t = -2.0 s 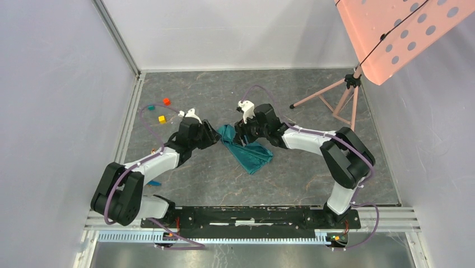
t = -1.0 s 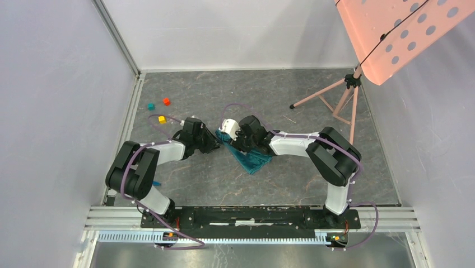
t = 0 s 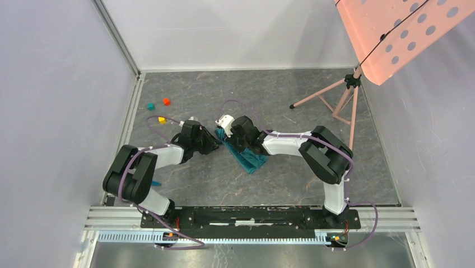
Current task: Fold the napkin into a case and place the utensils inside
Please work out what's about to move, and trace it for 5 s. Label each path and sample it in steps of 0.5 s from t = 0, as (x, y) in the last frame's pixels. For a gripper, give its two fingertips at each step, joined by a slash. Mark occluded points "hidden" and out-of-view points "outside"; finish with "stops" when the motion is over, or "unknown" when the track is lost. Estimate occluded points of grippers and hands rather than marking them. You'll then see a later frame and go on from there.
robot's left gripper: (218, 145)/(221, 143) (215, 130)/(219, 128) (218, 135)/(222, 133) stops
robot's right gripper: (232, 145)/(233, 144) (229, 143)/(234, 139) (230, 137)/(231, 137) (229, 139)/(229, 139) (223, 139)/(223, 139) (224, 138)/(229, 133) (223, 143)/(227, 139) (226, 142)/(230, 137) (225, 142)/(229, 138) (226, 141)/(228, 139) (225, 139)/(225, 139)

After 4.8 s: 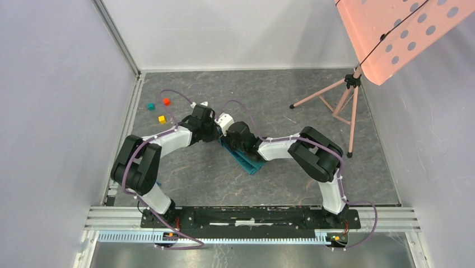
robot's left gripper: (221, 137)/(221, 137) (223, 134)/(223, 134) (218, 135)/(219, 134) (218, 130)/(220, 129) (223, 132)/(223, 132) (222, 132)/(222, 132) (222, 132)/(222, 132) (216, 126)/(221, 123) (215, 152)/(219, 149) (223, 159)/(226, 155) (223, 162)/(226, 159)
robot's right gripper: (226, 139)/(226, 139) (223, 139)/(223, 139) (219, 140)/(219, 140) (220, 141)/(220, 140) (221, 143)/(225, 141) (235, 149)/(240, 140) (237, 157)/(241, 148) (238, 154)/(240, 150) (236, 152)/(240, 145) (237, 155)/(241, 148) (239, 153)/(239, 153)

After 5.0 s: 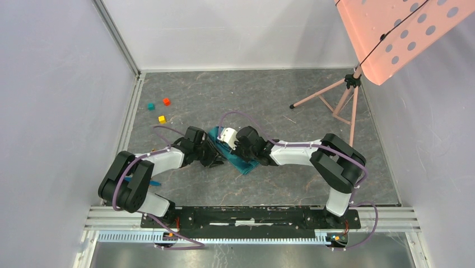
robot's left gripper: (223, 162)/(226, 159) (226, 162)/(228, 160) (227, 161)/(227, 161) (226, 161)/(227, 161) (213, 135)/(213, 135) (220, 136)/(220, 136) (215, 140)/(215, 140) stops
robot's right gripper: (239, 153)/(239, 153) (236, 153)/(236, 153) (229, 154)/(229, 154) (230, 158)/(230, 158) (230, 157)/(230, 157) (230, 157)/(230, 157) (223, 163)/(228, 153) (222, 162)/(227, 154) (222, 160)/(229, 150) (221, 160)/(229, 149) (222, 152)/(222, 152)

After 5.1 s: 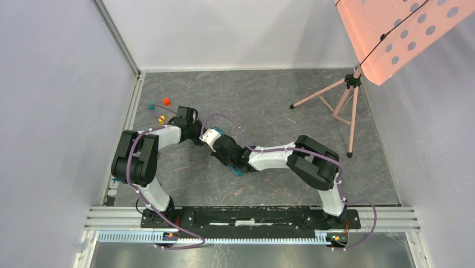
teal cloth napkin: (229, 152) (223, 159) (218, 167) (232, 160) (241, 158) (242, 158) (241, 156) (243, 152) (265, 148) (271, 148) (286, 154)
robot's left gripper: (214, 140)/(214, 140) (191, 125)/(197, 119) (182, 145)/(187, 138) (195, 150)/(202, 145) (216, 147)/(223, 143) (230, 138)/(234, 135) (227, 138)/(233, 134) (227, 131)/(235, 127) (228, 132)/(239, 127) (245, 143)/(254, 140) (268, 153)/(276, 150)
robot's right gripper: (222, 152)/(222, 152) (216, 160)/(216, 160) (215, 162)/(215, 162) (230, 153)/(230, 153) (249, 150)/(252, 150) (244, 171)/(247, 168) (256, 174)/(259, 170) (250, 180)/(254, 176) (285, 151)/(297, 148) (298, 154)/(308, 154) (302, 148)/(314, 149)

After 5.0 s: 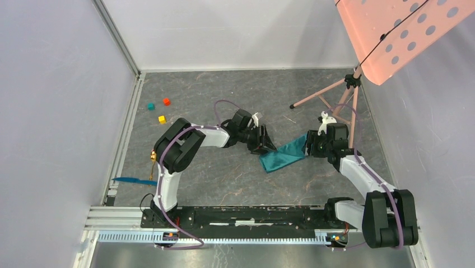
teal cloth napkin: (286, 154) (289, 155) (289, 155) (288, 156) (294, 158) (309, 164) (317, 165) stops
robot's left gripper: (268, 153)/(276, 150) (274, 143)/(276, 143) (267, 163)/(267, 163) (264, 158)/(274, 157) (267, 161)/(274, 162) (303, 186)/(309, 185) (303, 188)/(314, 187) (221, 159)/(237, 153) (142, 168)/(155, 150) (148, 169)/(165, 157) (154, 169)/(170, 158)
robot's right gripper: (302, 149)/(314, 149) (294, 137)/(304, 138) (289, 139)/(295, 142) (290, 131)/(302, 132) (292, 133)/(308, 131) (295, 131)/(311, 129) (298, 128)/(316, 126) (281, 136)/(297, 130) (268, 147)/(283, 137) stops

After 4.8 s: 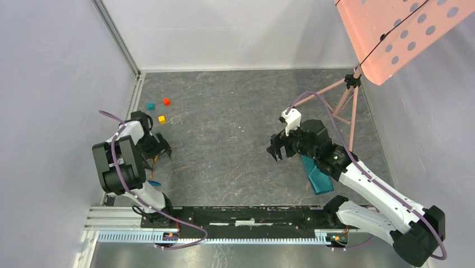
gold spoon: (154, 163) (155, 162) (155, 162) (157, 162) (186, 150) (211, 144) (214, 141) (215, 140) (215, 141) (215, 141) (237, 139)
robot's left gripper: (153, 169)/(170, 158) (152, 161)/(169, 150) (149, 164)/(164, 154) (156, 161)/(162, 157) (180, 146)/(182, 144) (213, 147)/(222, 138) (181, 131)/(196, 122) (173, 137)/(190, 130) (174, 138)/(190, 131) (173, 140)/(190, 133) (176, 142)/(192, 135)
robot's right gripper: (267, 148)/(282, 137) (267, 148)/(282, 137) (266, 149)/(281, 137) (266, 149)/(282, 137) (266, 149)/(281, 137) (262, 154)/(276, 143) (224, 142)/(234, 132) (203, 144)/(214, 132) (201, 139)/(210, 130) (202, 137)/(207, 132) (215, 130)/(220, 126)

